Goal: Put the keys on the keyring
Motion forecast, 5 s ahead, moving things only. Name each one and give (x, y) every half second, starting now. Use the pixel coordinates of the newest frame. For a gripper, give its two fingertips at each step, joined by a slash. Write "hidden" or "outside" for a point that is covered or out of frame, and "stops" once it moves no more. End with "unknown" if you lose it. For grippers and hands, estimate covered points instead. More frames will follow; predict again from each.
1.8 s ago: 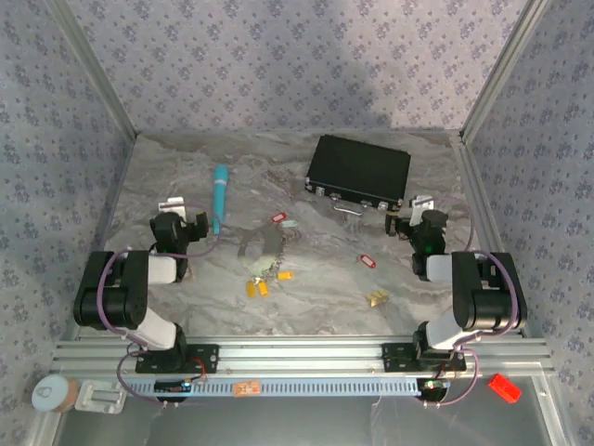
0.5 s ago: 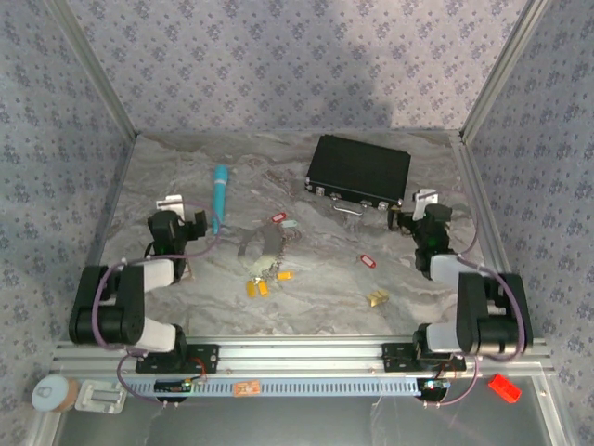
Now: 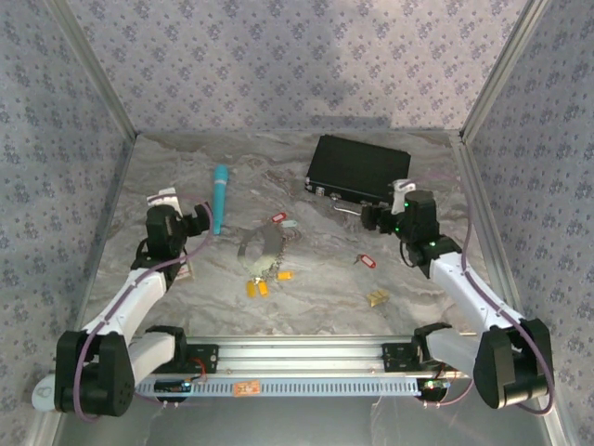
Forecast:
robot's left gripper: (170, 213)/(202, 205) (192, 227)/(218, 215) (214, 245)/(235, 235) (221, 255)/(238, 246) (222, 256)/(238, 246) (222, 256)/(238, 247) (222, 256)/(238, 247) (222, 256)/(238, 247) (222, 256)/(238, 247) (218, 248)/(236, 241) (233, 231)/(250, 235)
robot's right gripper: (367, 208)/(395, 207) (310, 237)/(323, 232) (280, 250)/(288, 248) (273, 251)/(279, 249) (273, 256)/(279, 254) (275, 258)/(282, 256) (272, 260)/(279, 258) (275, 261)/(279, 259) (278, 261)/(278, 261) (279, 257)/(279, 257) (290, 259)/(291, 258)

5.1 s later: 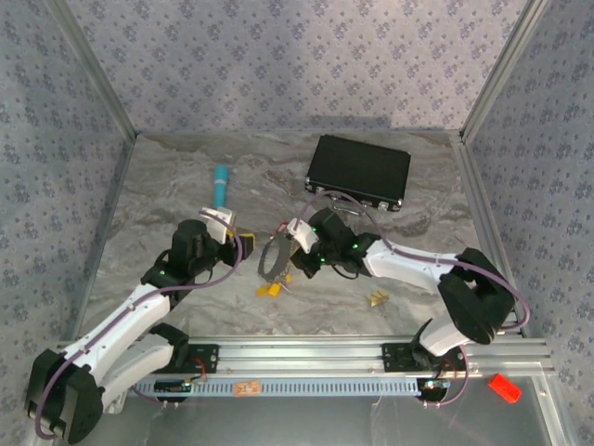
metal keyring holder with tagged keys: (277, 259) (281, 264) (286, 269) (287, 273) (285, 274) (284, 274) (283, 274) (281, 275) (281, 275) (284, 276) (285, 278)
robot's left gripper: (236, 230)/(252, 236) (270, 248)/(276, 256) (278, 262)/(281, 270) (282, 267)/(283, 272) (280, 271)/(281, 271) (280, 273)/(280, 273) (279, 274)/(279, 274) (278, 275)/(278, 275) (276, 267)/(279, 277) (277, 266)/(281, 276) (281, 274)/(281, 274)
robot's right gripper: (292, 258)/(292, 258) (287, 262)/(287, 261) (286, 264)/(286, 264) (283, 269)/(283, 269) (283, 272)/(283, 267) (290, 275)/(290, 265) (283, 276)/(283, 271) stops

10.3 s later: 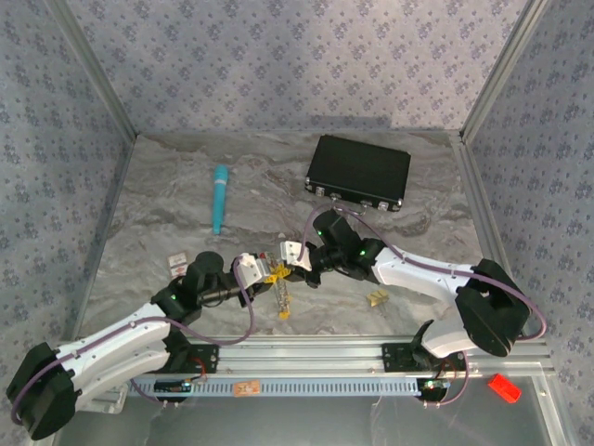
robot's right gripper: (278, 274)/(278, 274) (294, 265)/(296, 253) (351, 248)/(361, 246) (376, 274)/(389, 278) (359, 254)/(371, 259) (358, 253)/(367, 259) (357, 254)/(365, 260) (355, 255)/(357, 257) (354, 254)/(355, 254) stops

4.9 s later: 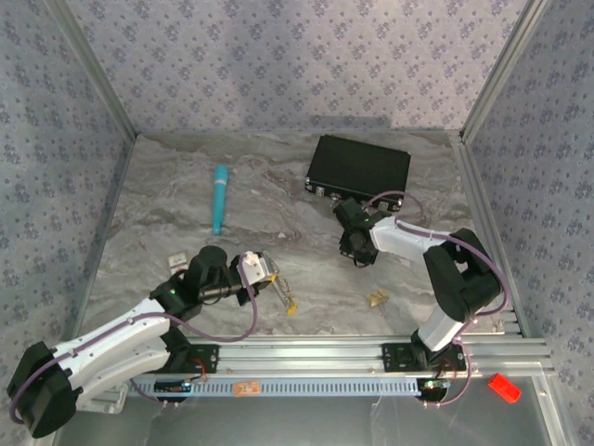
key with red tag: hidden hidden hidden hidden (351, 260) (351, 260) hidden hidden hidden (321, 264) (310, 273)
robot's right gripper: (350, 252)/(358, 255) (352, 251)/(356, 253) (354, 252)/(354, 252) (356, 255)/(356, 255) (353, 258)/(353, 258) (350, 267)/(360, 269) (349, 266)/(355, 267) (351, 266)/(353, 266) (347, 266)/(348, 266) (327, 256)/(327, 256) (311, 268)/(311, 268)

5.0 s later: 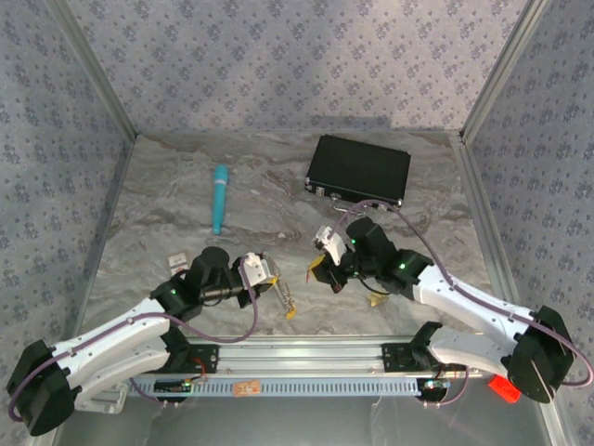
key with red tag: (308, 274) (287, 281) (279, 283) (279, 283) (275, 284) (273, 284) (274, 282) (276, 279) (279, 276) (282, 275) (277, 277)
robot's right gripper: (310, 269)/(310, 269) (288, 276)/(288, 275) (281, 279)/(281, 279) (280, 278)/(280, 278) (279, 279)/(279, 278) (278, 279)/(278, 279) (278, 276)/(278, 276) stops

